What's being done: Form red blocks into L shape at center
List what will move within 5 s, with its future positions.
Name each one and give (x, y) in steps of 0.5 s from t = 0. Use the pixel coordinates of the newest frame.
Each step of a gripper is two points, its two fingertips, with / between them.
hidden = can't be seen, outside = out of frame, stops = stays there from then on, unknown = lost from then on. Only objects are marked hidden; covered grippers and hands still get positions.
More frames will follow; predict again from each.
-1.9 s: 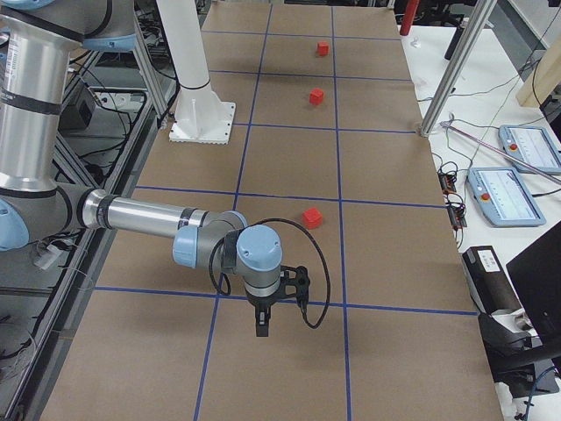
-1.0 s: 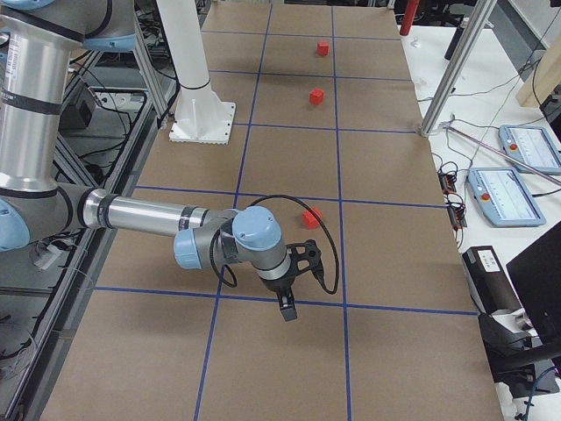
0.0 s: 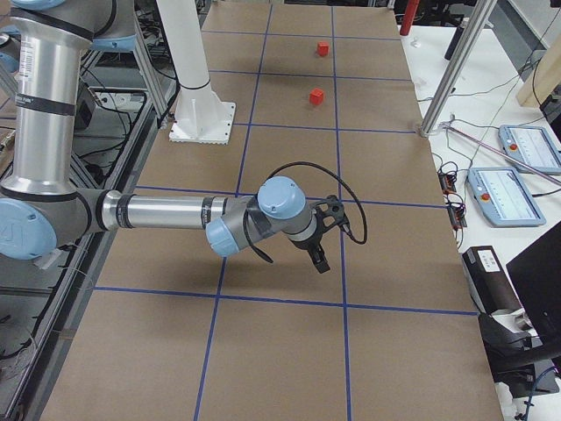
red block: hidden hidden (312, 218) (312, 218) (311, 219) (310, 219) (317, 198) (312, 163) (300, 124) (295, 119) (292, 122)
robot's right gripper: (312, 237)/(324, 266) (314, 206)/(327, 230) (313, 201)/(327, 220) (307, 205)/(320, 222) (304, 210)/(315, 226) (306, 211)/(314, 224) (315, 195)/(319, 206) (312, 143)/(313, 153) (299, 114)/(297, 123) (294, 112)/(292, 119) (292, 116)/(291, 124)

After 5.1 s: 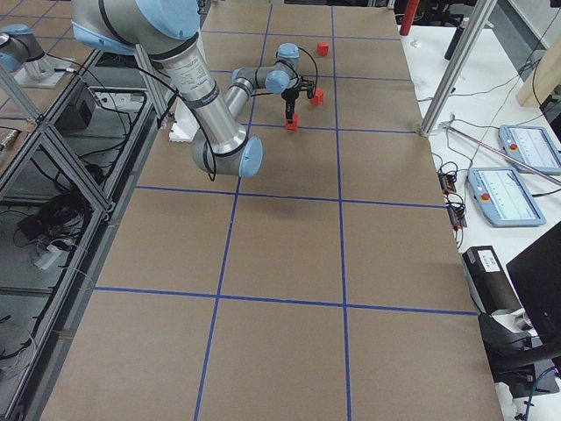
robot's left gripper: outside outside outside outside (338, 18)/(331, 24) (330, 52)/(323, 58) (327, 79)/(321, 86) (326, 85)/(320, 94) (321, 90)/(314, 99) (320, 92)/(313, 100) (318, 95)/(314, 100)
robot's right gripper: (292, 117)/(291, 124) (292, 117)/(291, 125) (298, 107)/(297, 120) (321, 105)/(322, 120) (337, 138)/(346, 156) (332, 183)/(343, 204) (326, 201)/(336, 224) stops

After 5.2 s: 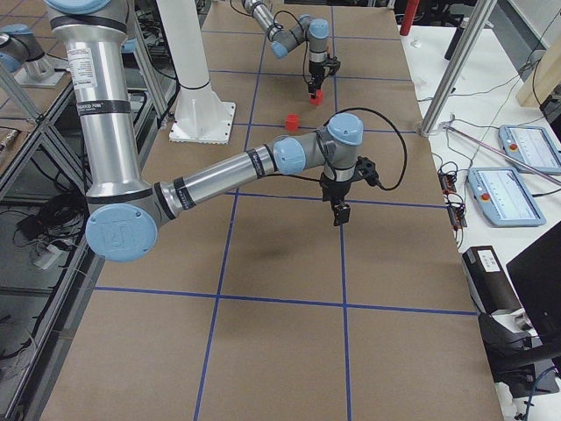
red block: (316, 96) (318, 96) (317, 100) (313, 110) (309, 118) (307, 119) (305, 121) stops
robot's left gripper: (318, 95)/(314, 100) (320, 94)/(316, 100) (317, 97)/(315, 103) (313, 110)/(311, 118) (310, 115)/(309, 122) (307, 117)/(305, 124) (306, 117)/(304, 125) (304, 118)/(302, 126) stops

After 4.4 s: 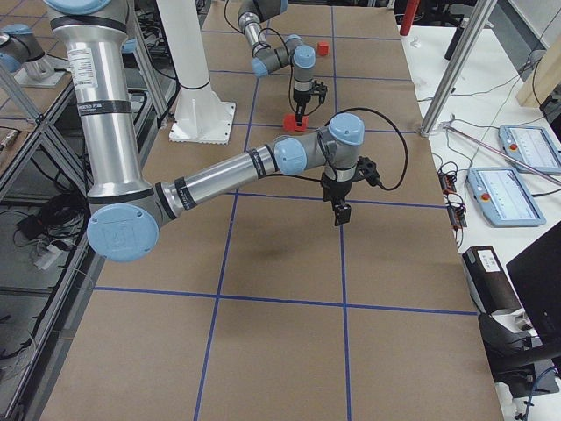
robot's left gripper: (302, 119)/(300, 127) (302, 119)/(300, 127) (303, 119)/(301, 127) (303, 119)/(301, 127) (303, 119)/(301, 128) (309, 111)/(306, 123) (321, 83)/(315, 93) (331, 50)/(320, 58) (332, 36)/(318, 40) (331, 37)/(317, 40) (330, 41)/(316, 44)

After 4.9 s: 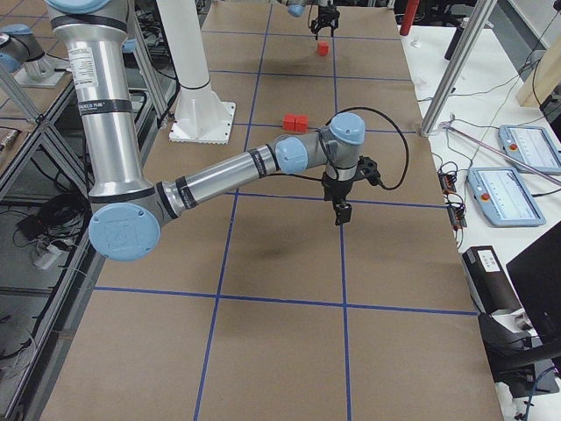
red block: (323, 48) (323, 48) (323, 48) (324, 48) (325, 46) (327, 51) (328, 56) (323, 72) (317, 88) (312, 103) (309, 106)
robot's left gripper: (331, 40)/(316, 43) (329, 45)/(315, 47) (329, 47)/(316, 49) (326, 49)/(318, 50) (331, 45)/(321, 47) (338, 47)/(328, 50) (332, 57)/(322, 59) (320, 75)/(309, 76) (317, 91)/(306, 91) (318, 103)/(307, 103) (312, 109)/(301, 108)

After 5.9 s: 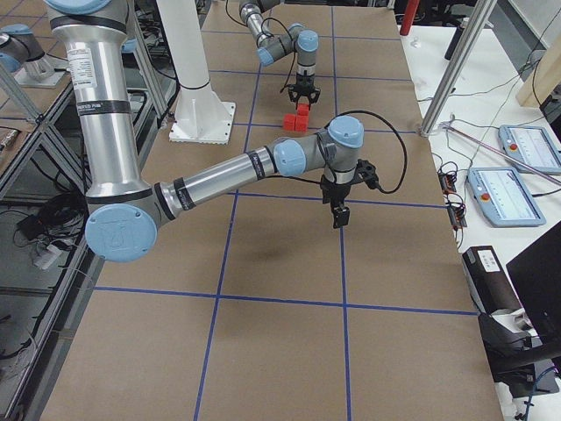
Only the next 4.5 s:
robot's left gripper: (309, 111)/(298, 111) (307, 112)/(296, 112) (308, 114)/(297, 114) (308, 115)/(297, 114) (308, 115)/(297, 114) (308, 115)/(297, 115) (311, 114)/(294, 113) (323, 97)/(304, 98) (342, 52)/(327, 58) (329, 12)/(323, 20)
robot's right gripper: (326, 204)/(336, 227) (326, 204)/(336, 227) (326, 204)/(336, 227) (326, 204)/(337, 227) (326, 204)/(337, 227) (326, 204)/(337, 227) (326, 204)/(337, 227) (328, 206)/(338, 229) (323, 223)/(331, 249) (308, 251)/(313, 279)

